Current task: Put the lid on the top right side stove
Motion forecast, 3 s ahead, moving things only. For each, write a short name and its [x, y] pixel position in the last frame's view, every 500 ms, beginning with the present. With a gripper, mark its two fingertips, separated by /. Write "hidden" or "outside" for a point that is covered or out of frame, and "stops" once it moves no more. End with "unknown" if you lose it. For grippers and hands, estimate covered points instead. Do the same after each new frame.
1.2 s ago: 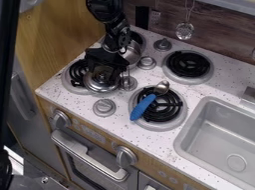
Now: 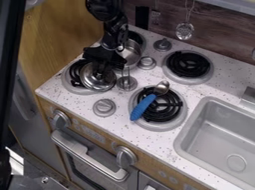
silver pot lid: [98, 77] [109, 78] [135, 76] [158, 71] [174, 69] [186, 74] [191, 76]
blue-handled spoon: [149, 100] [149, 100] [149, 101] [151, 100] [152, 98] [155, 94] [156, 91]
black robot gripper: [96, 74]/[102, 77] [107, 74]/[113, 76] [132, 71]/[139, 74] [156, 66]/[162, 69] [172, 66]/[178, 68] [184, 70]/[190, 73] [177, 73]/[191, 81]

